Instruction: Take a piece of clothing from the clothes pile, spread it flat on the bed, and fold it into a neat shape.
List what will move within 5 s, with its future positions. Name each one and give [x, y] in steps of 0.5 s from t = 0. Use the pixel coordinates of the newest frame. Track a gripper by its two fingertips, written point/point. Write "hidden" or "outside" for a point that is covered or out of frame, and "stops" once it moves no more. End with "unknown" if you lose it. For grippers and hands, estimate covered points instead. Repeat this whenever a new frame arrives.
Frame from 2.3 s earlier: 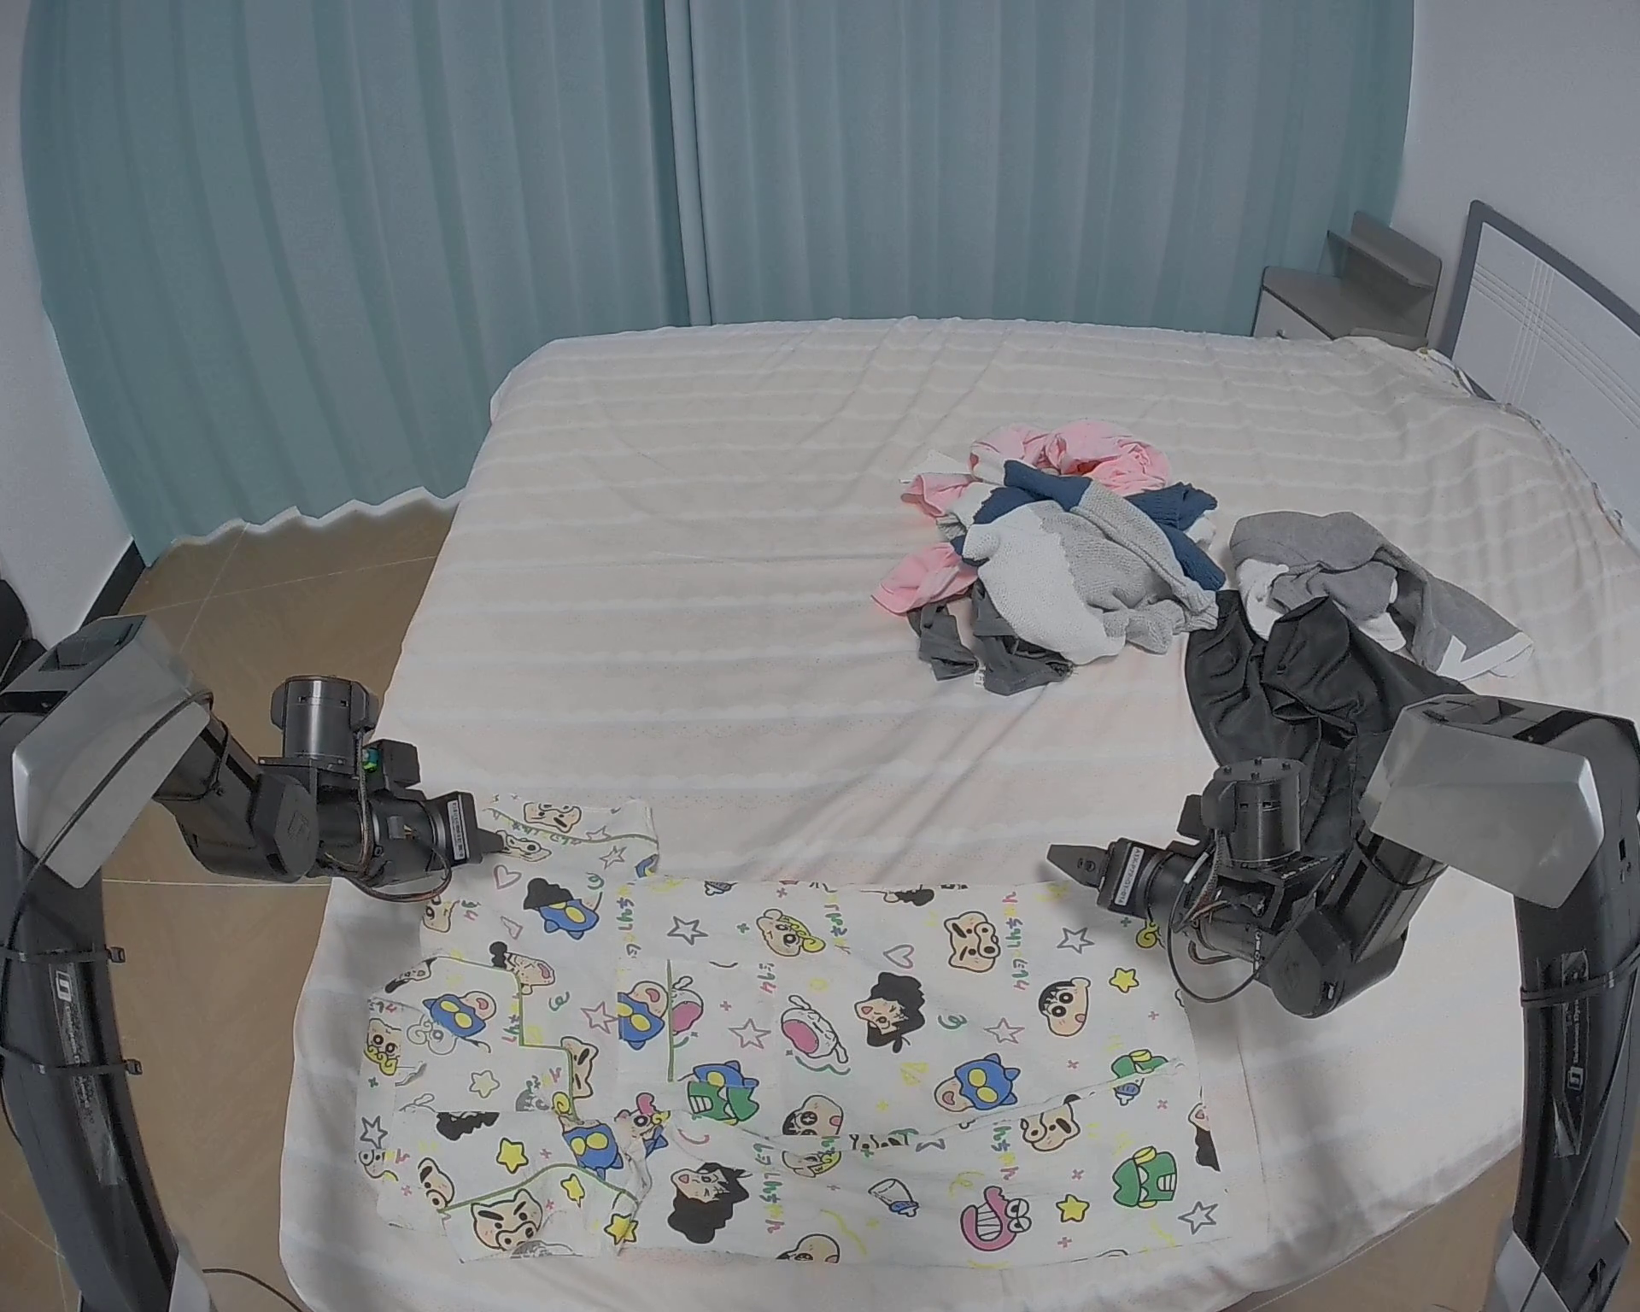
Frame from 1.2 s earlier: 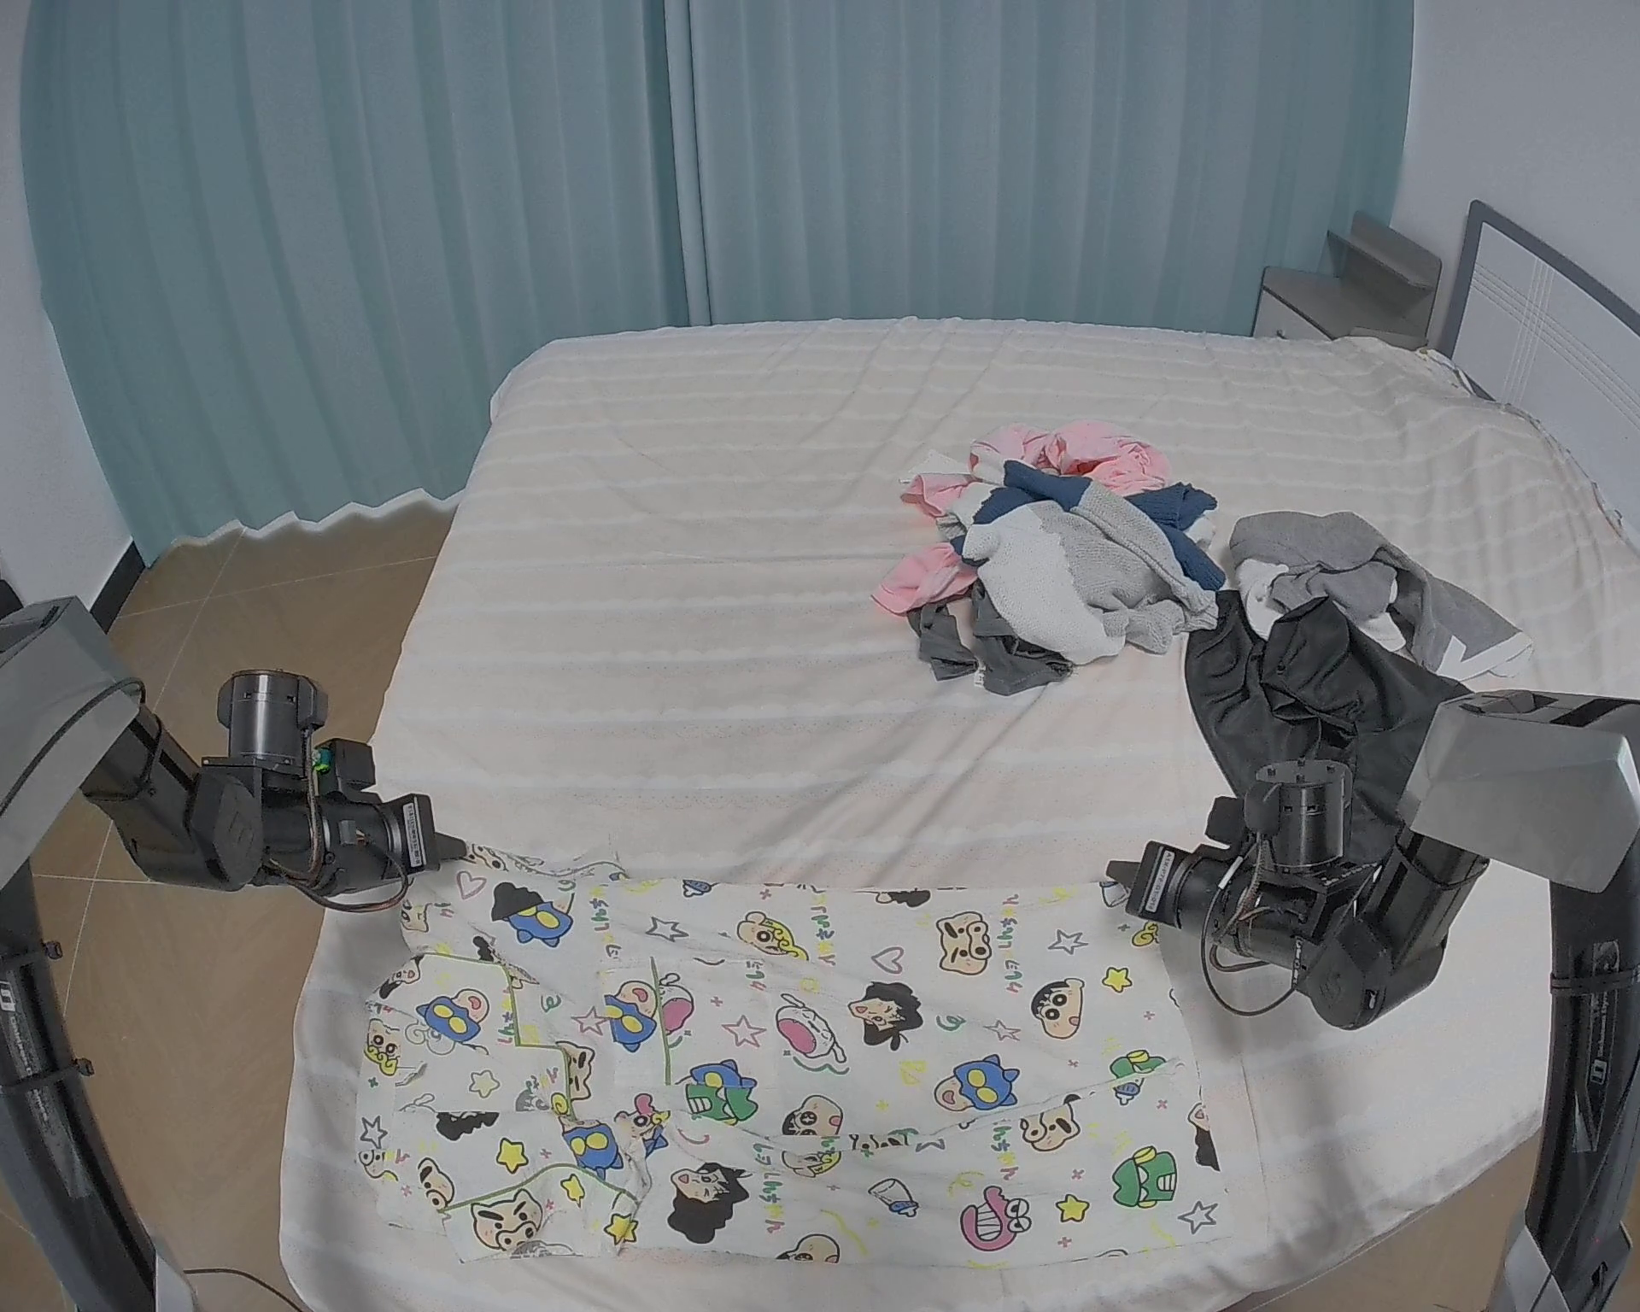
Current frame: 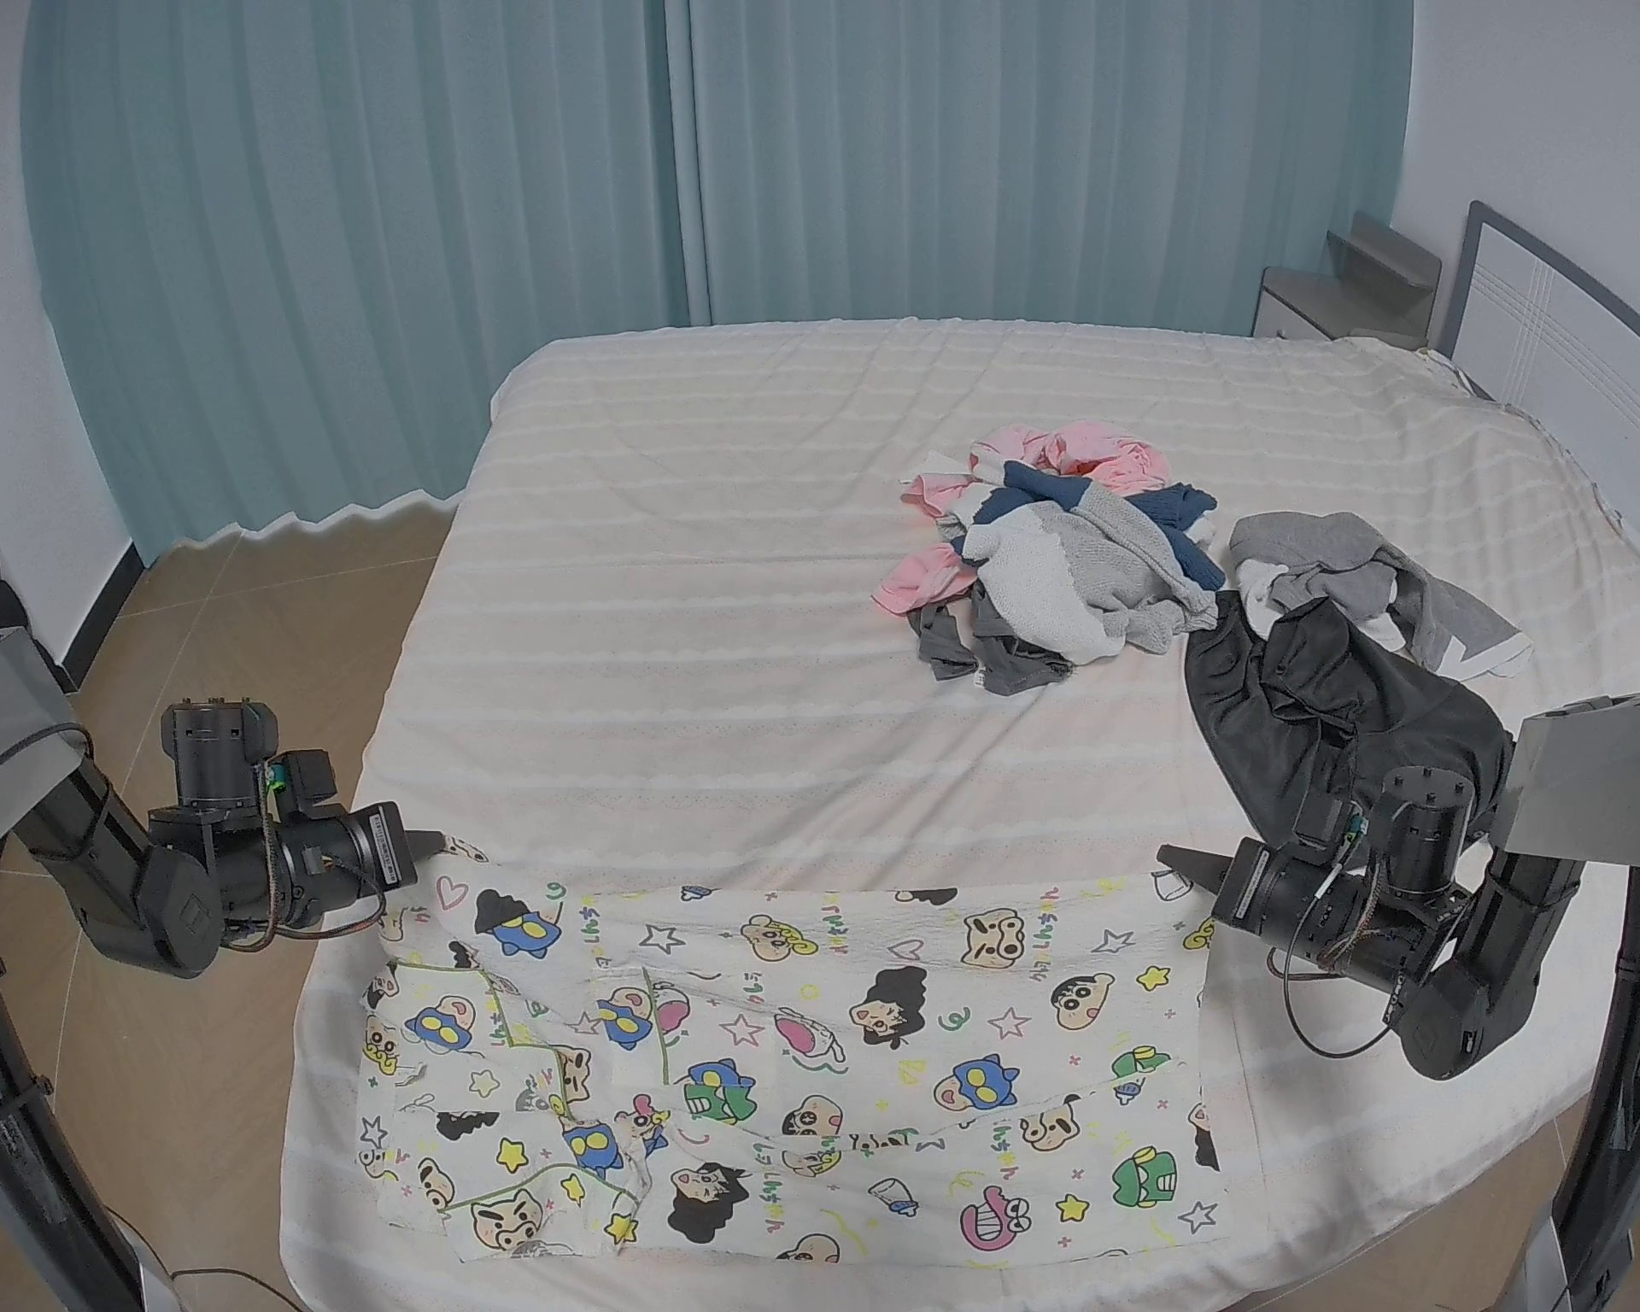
white cartoon-print shirt: [782, 1066] [782, 1053] [785, 1074] [786, 1112] [784, 1138] stops
robot's left gripper: [426, 836]/[430, 835] [414, 811]/[418, 810] [408, 849]/[412, 848] [410, 974]/[414, 974] [433, 1075]/[437, 1075] [402, 1132]/[491, 1127] [344, 1074]/[428, 1064] [315, 962]/[396, 945] [394, 987]/[484, 964] [421, 1027]/[512, 1007] [462, 1044]/[468, 1043]
robot's right gripper: [1163, 839]/[1166, 841] [1173, 823]/[1175, 824] [1183, 857]/[1186, 858] [1180, 941]/[1183, 941] [1171, 1037]/[1175, 1036] [1143, 1076]/[1206, 1057] [1227, 971]/[1296, 977] [1376, 776]/[1430, 822] [1414, 736]/[1458, 782] stops

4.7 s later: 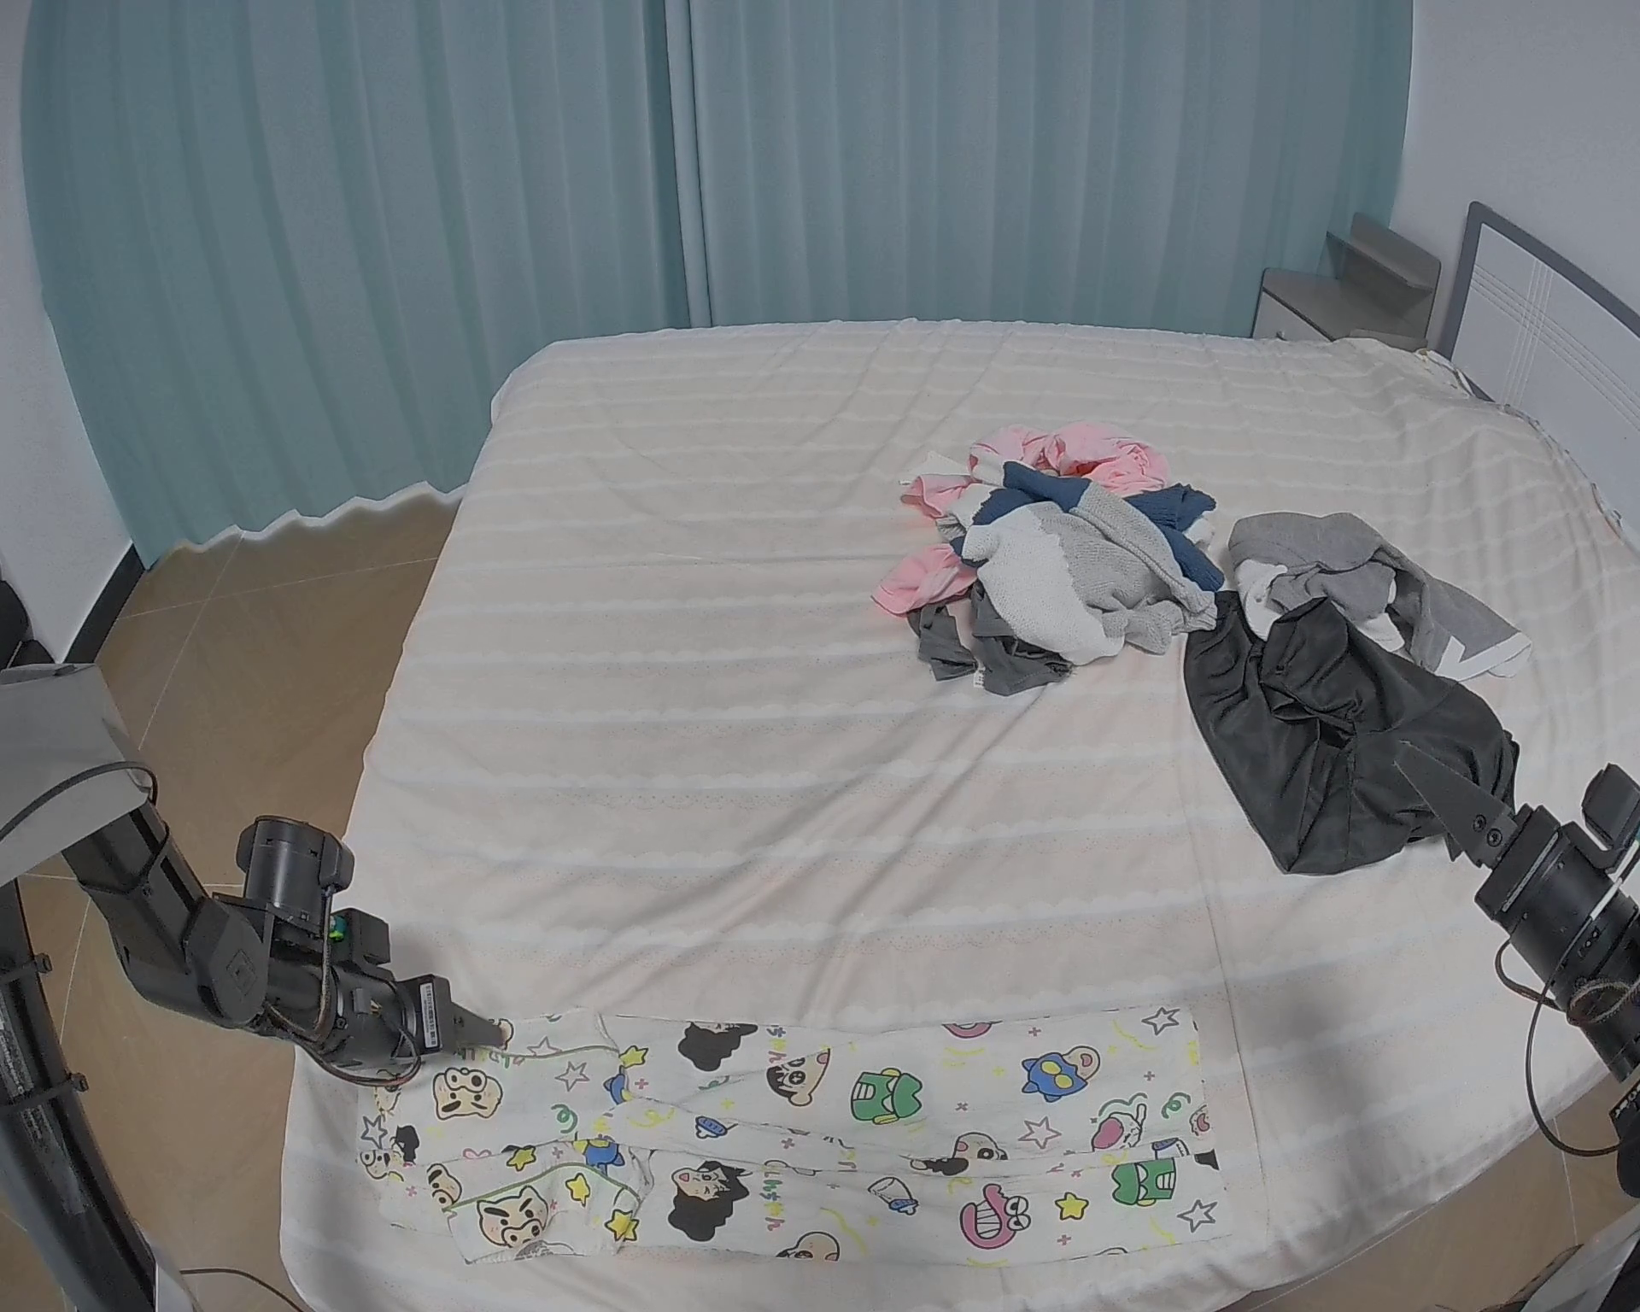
robot's left gripper: [442, 1045]/[492, 1035] [464, 1028]/[469, 1027] [441, 972]/[447, 971] [444, 970]/[460, 969] [373, 954]/[462, 936] [330, 970]/[384, 906] [320, 1041]/[332, 968] [320, 1062]/[314, 1007] stops
robot's right gripper: [1413, 742]/[1453, 785] [1406, 747]/[1447, 790] [1407, 746]/[1448, 789] [1410, 745]/[1450, 788] [1411, 743]/[1451, 787] [1313, 888]/[1362, 931] [1173, 1042]/[1247, 1069] [1130, 1101]/[1214, 1110] [1138, 1088]/[1223, 1093] [1116, 1120]/[1205, 1117] [1091, 1119]/[1180, 1115]

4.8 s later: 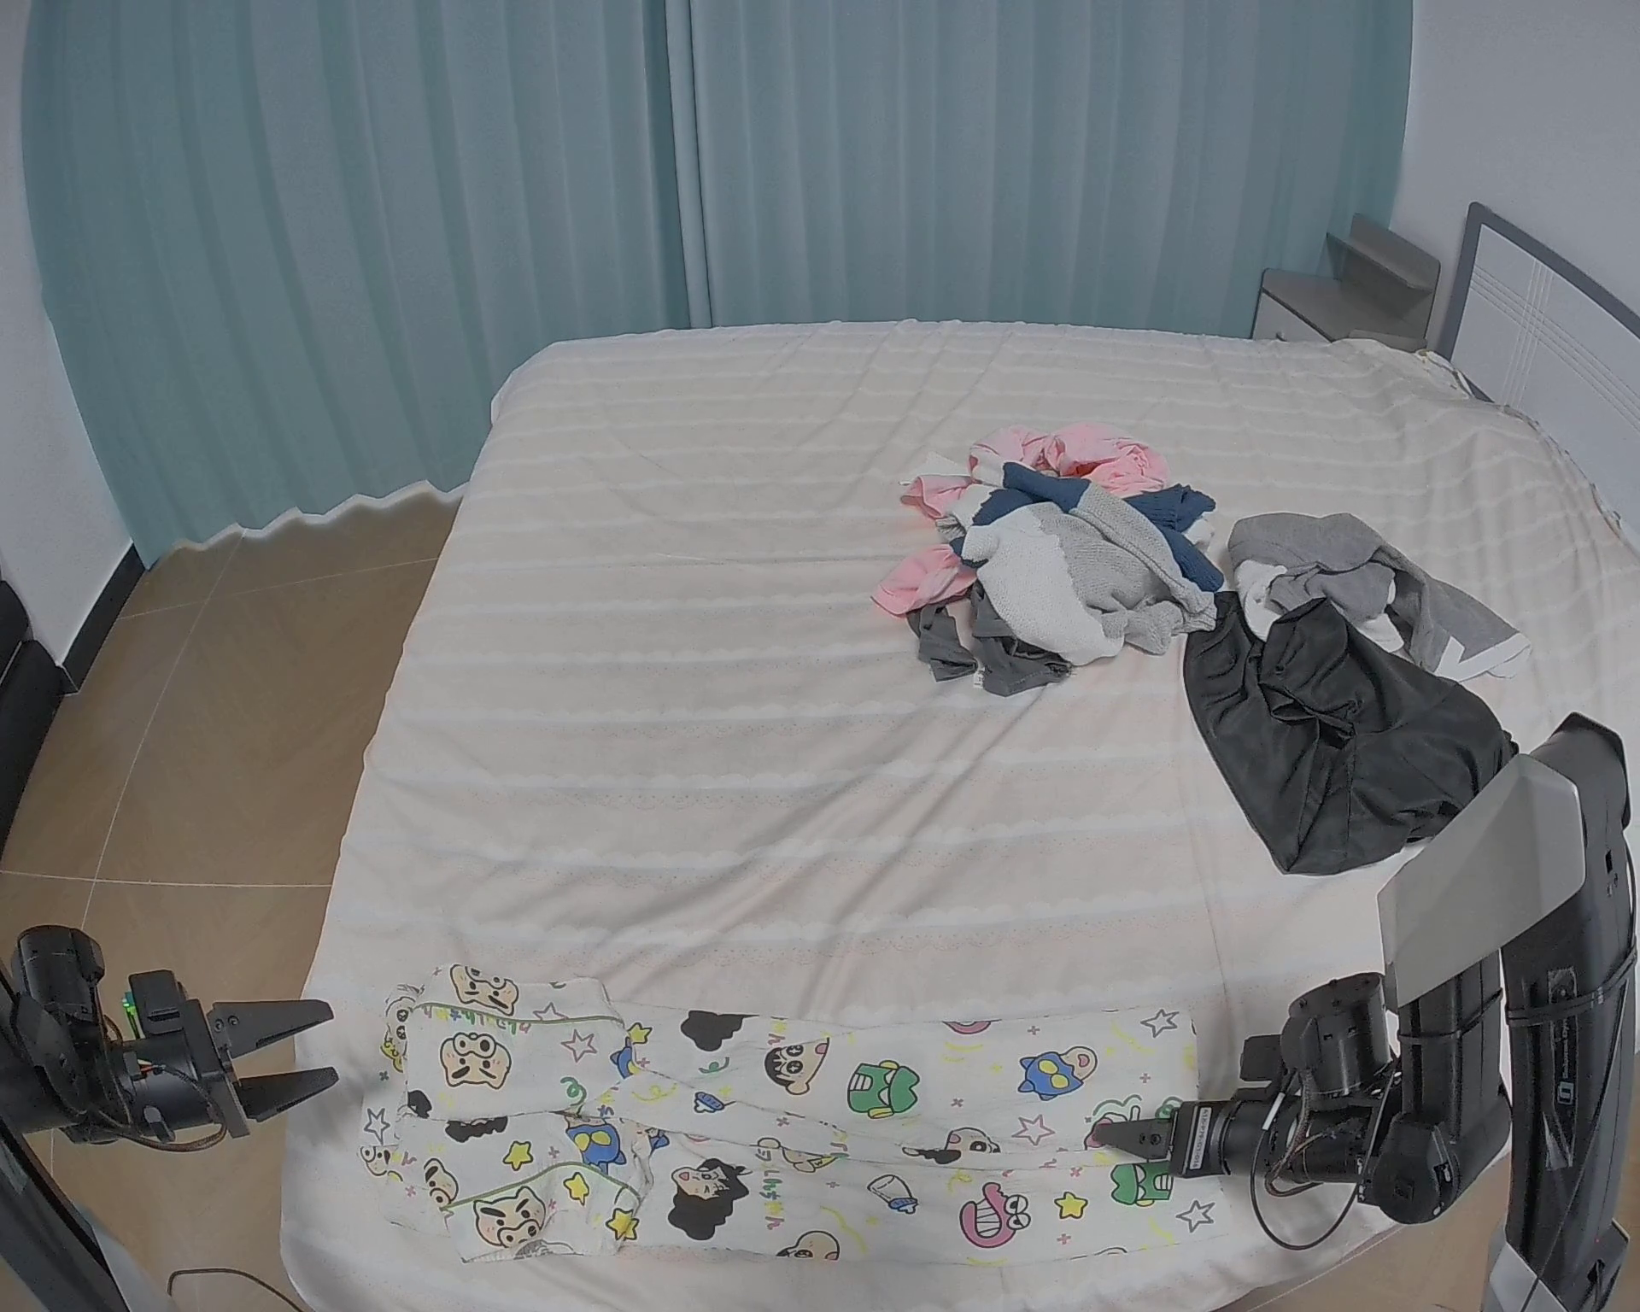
white cartoon-print shirt: [779, 1128] [784, 1128] [789, 1128] [851, 1116] [966, 1094] [1033, 1076] [1072, 1062] [1002, 1069] [932, 1075] [911, 1089] [893, 1106]
robot's right gripper: [1097, 1120]/[1187, 1116] [1125, 1118]/[1144, 1117] [1158, 1104]/[1163, 1104] [1233, 1053]/[1238, 1054] [1359, 971]/[1362, 974] [1470, 905]/[1472, 908] [1420, 892]/[1423, 894] [1214, 954]/[1219, 953] [916, 936]/[925, 933] [777, 1029]/[787, 1025] [652, 1093]/[763, 1036]

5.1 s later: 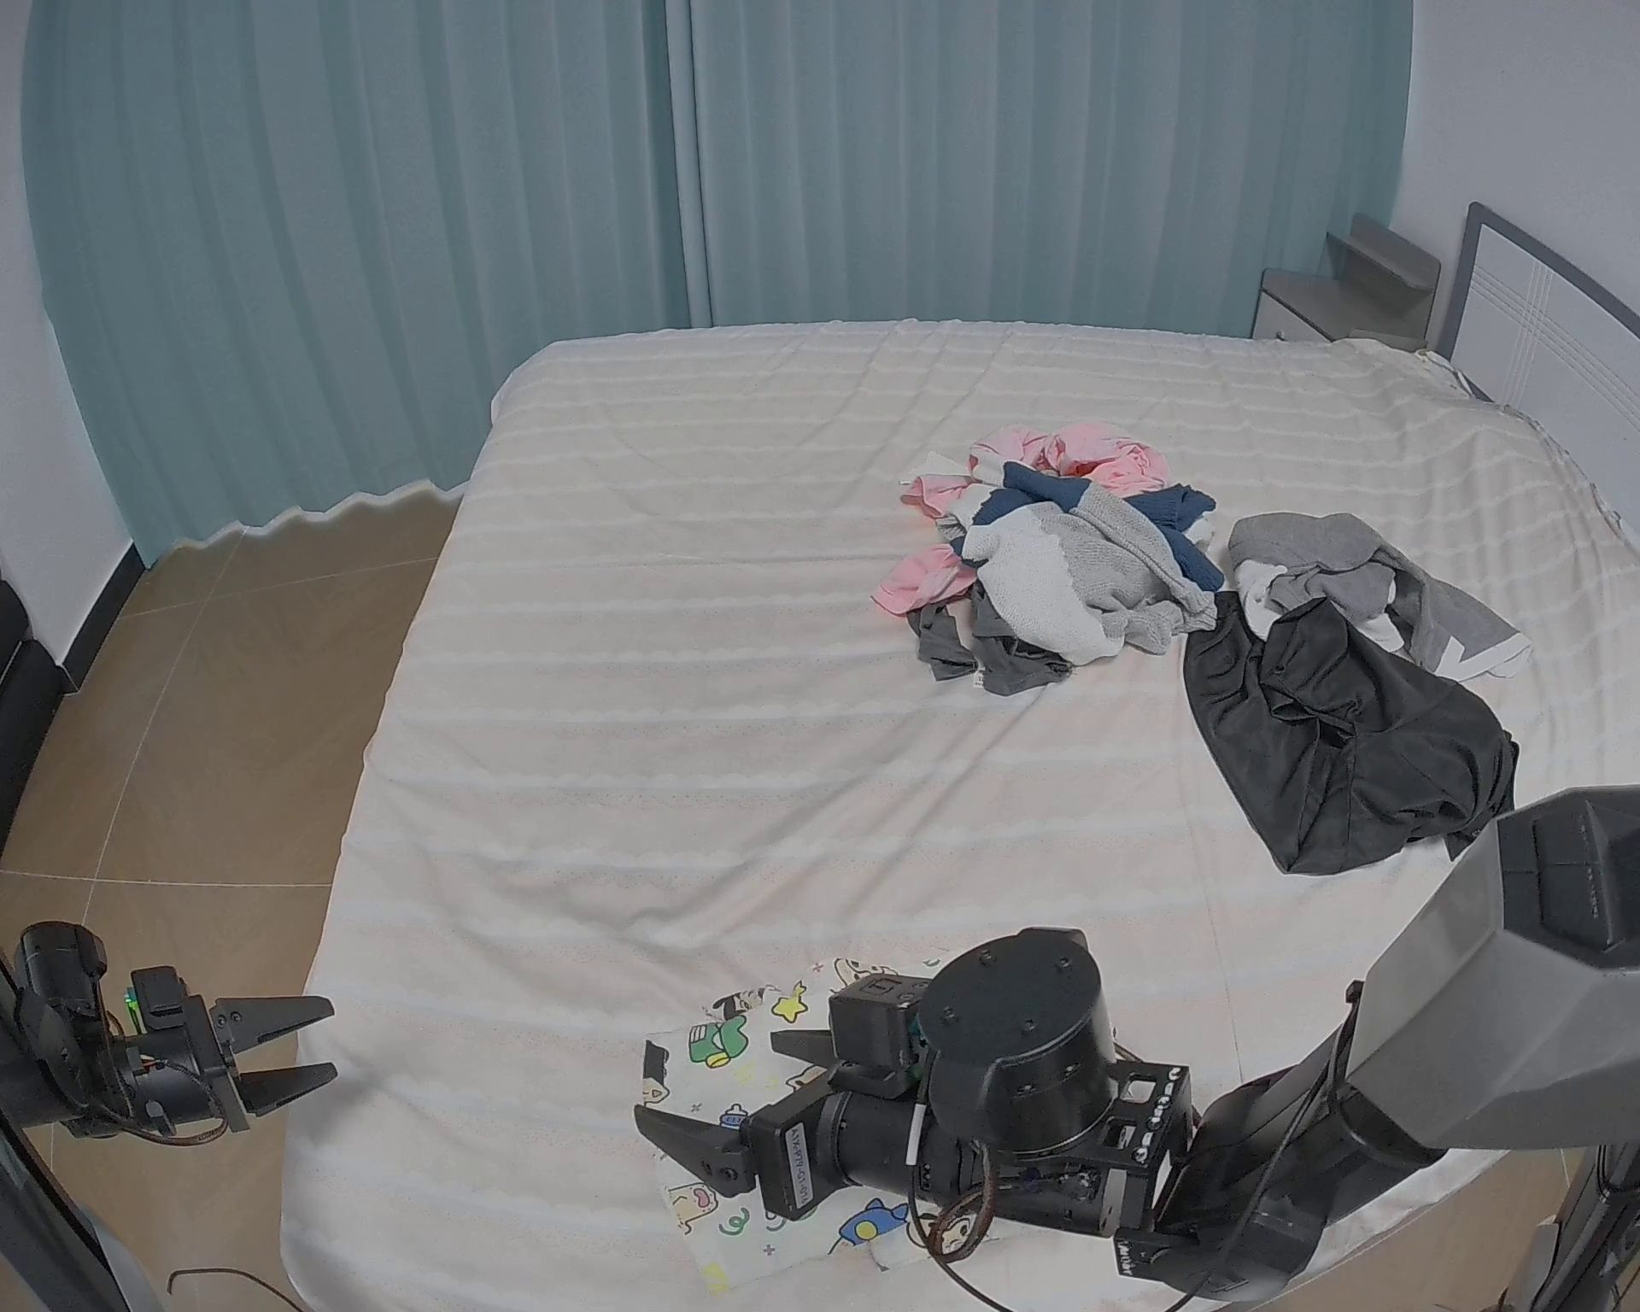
robot's left gripper: [326, 1066]/[320, 1009] [326, 1067]/[322, 1011] [350, 1103]/[362, 1061] [358, 1113]/[376, 1077] stops
robot's right gripper: [636, 1097]/[771, 1028] [784, 994]/[916, 959] [1012, 1029]/[1116, 1033] [965, 1123]/[1071, 1061] [986, 1234]/[1073, 1119] [984, 1260]/[1068, 1150] [993, 1258]/[1064, 1166] [1033, 1213]/[1036, 1209] [993, 1200]/[1038, 1147] [974, 1209]/[1018, 1156] [1008, 1199]/[1012, 1194]

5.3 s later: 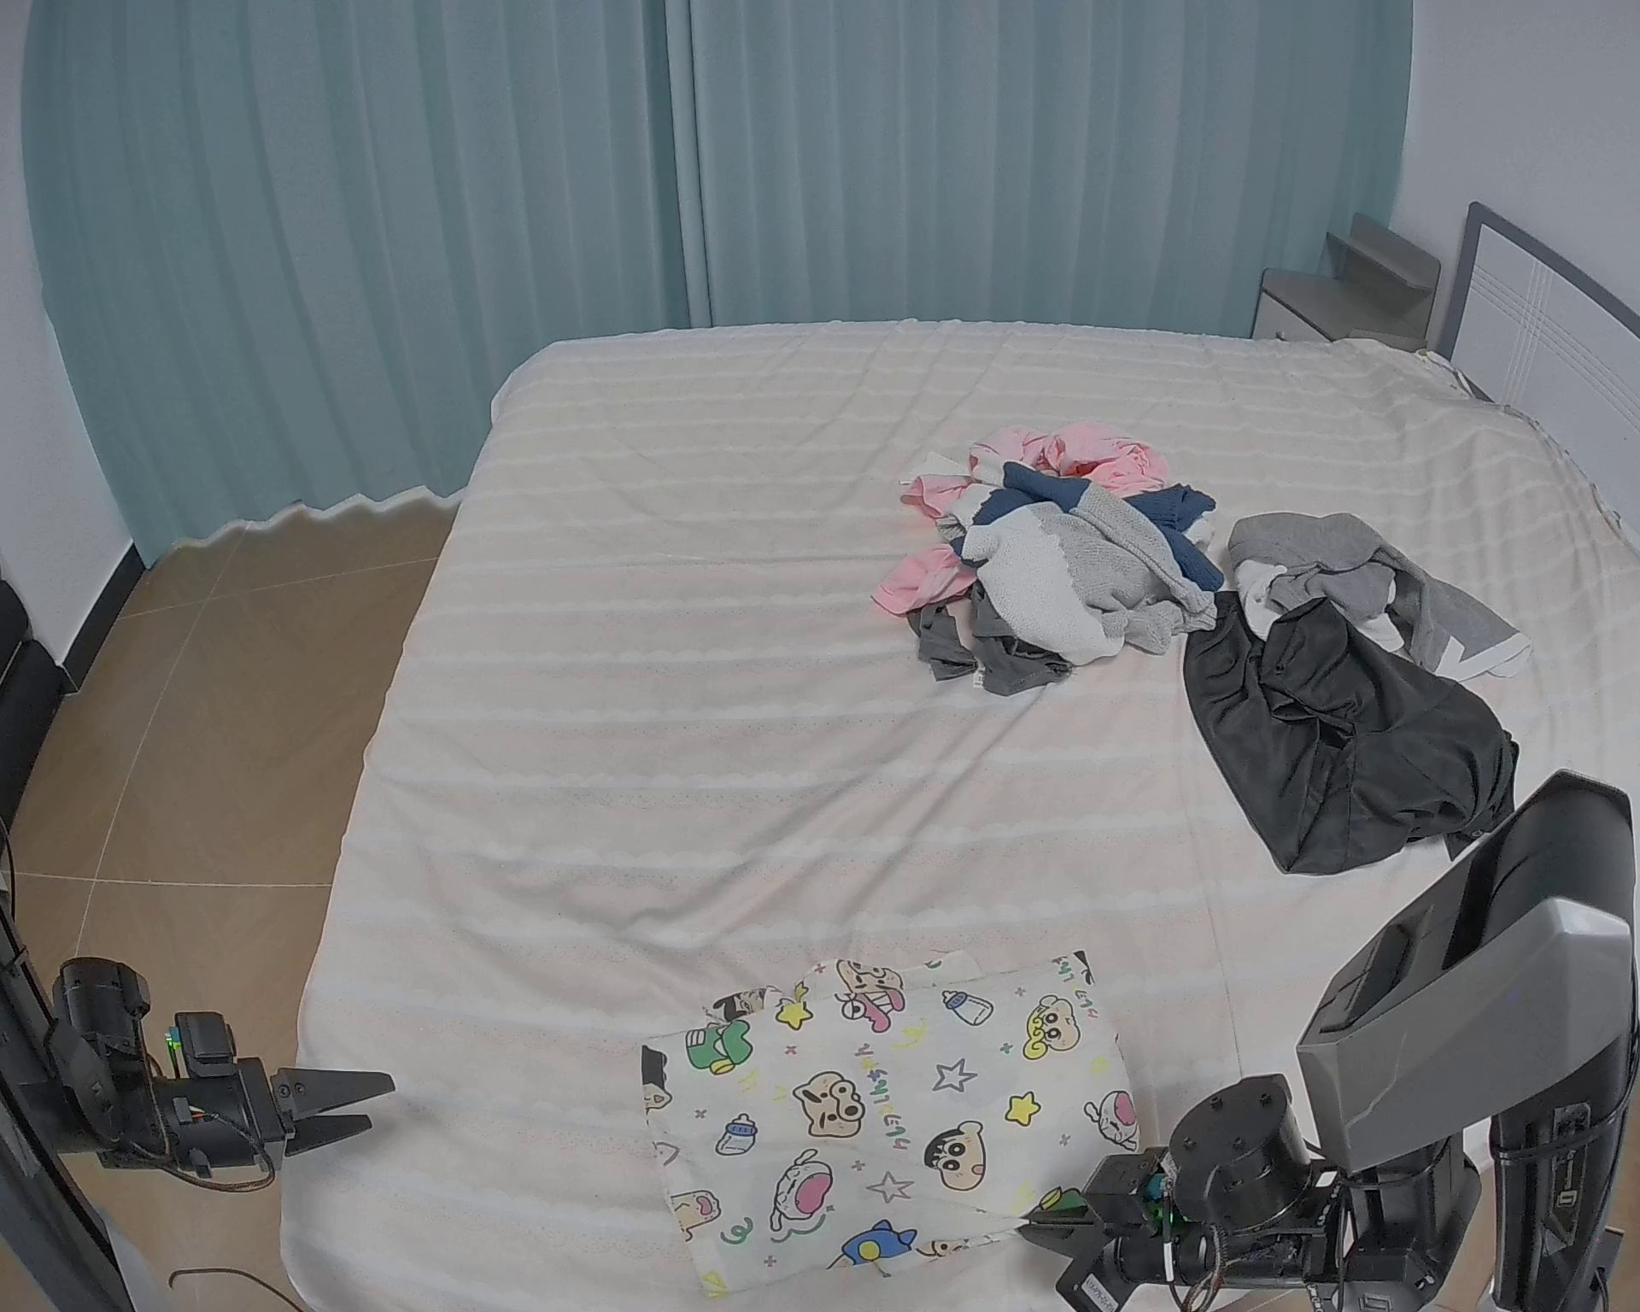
white cartoon-print shirt: [892, 1120] [892, 1117] [892, 1117] [892, 1117] [892, 1117] [895, 1117] [899, 1117] [904, 1115] [916, 1101] [928, 1087] [938, 1081]
robot's left gripper: [362, 1118]/[382, 1083] [360, 1116]/[380, 1080] [414, 1057]/[471, 1007] [568, 1051]/[663, 1034] [651, 1111]/[753, 1097] [659, 1104]/[766, 1097] [683, 1095]/[793, 1094] [750, 1097]/[757, 1096] [749, 1063]/[757, 1062] [805, 1045]/[813, 1044] [808, 1039]/[815, 1038]
robot's right gripper: [1023, 1218]/[1027, 1213] [982, 1263]/[1071, 1160] [1003, 1170]/[1106, 1088] [1053, 1071]/[1148, 1055] [1029, 1053]/[1123, 1046] [1038, 1047]/[1129, 1046] [996, 1056]/[1089, 1050] [1038, 1057]/[1046, 1057] [1046, 1021]/[1054, 1020] [1069, 1018]/[1077, 1017] [1071, 1016]/[1079, 1015]

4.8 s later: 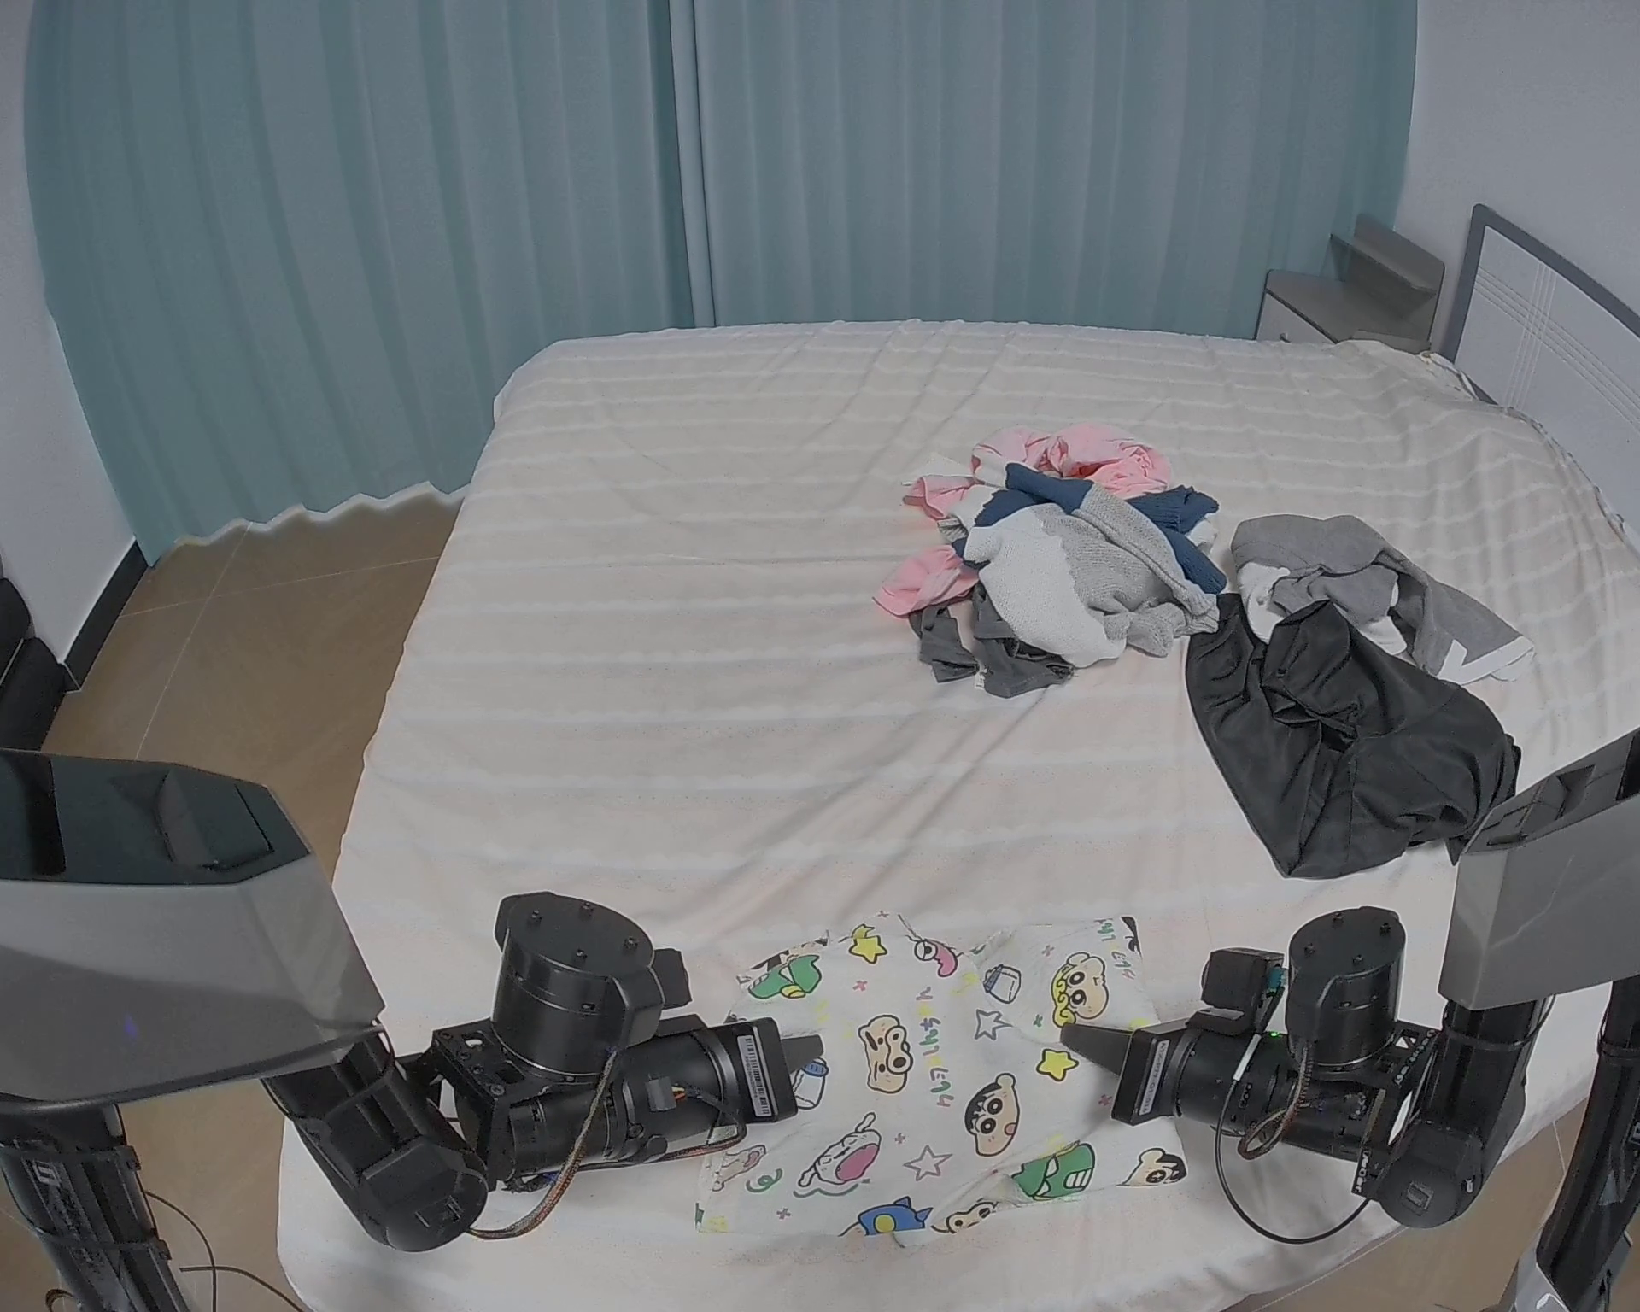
white cartoon-print shirt: [935, 1079] [943, 1084] [956, 1088] [970, 1089] [968, 1092] [961, 1102] [957, 1110] stops
robot's left gripper: [807, 1039]/[815, 1038] [807, 1042]/[815, 1040] [819, 1050]/[826, 1049] [824, 1055]/[831, 1054] [821, 1055]/[828, 1054] [809, 1065]/[816, 1064] [805, 1081]/[812, 1080] [774, 1090]/[826, 1083] [674, 1042]/[792, 1016] [483, 948]/[594, 910] [255, 991]/[343, 960]
robot's right gripper: [1069, 1017]/[1077, 1016] [1074, 1017]/[1083, 1016] [1091, 1020]/[1099, 1019] [1109, 1013]/[1117, 1012] [1109, 1019]/[1117, 1018] [1099, 1031]/[1107, 1031] [1097, 1044]/[1105, 1043] [1077, 1053]/[1122, 1050] [1123, 1027]/[1218, 1030] [1301, 869]/[1393, 884] [1474, 925]/[1551, 928]

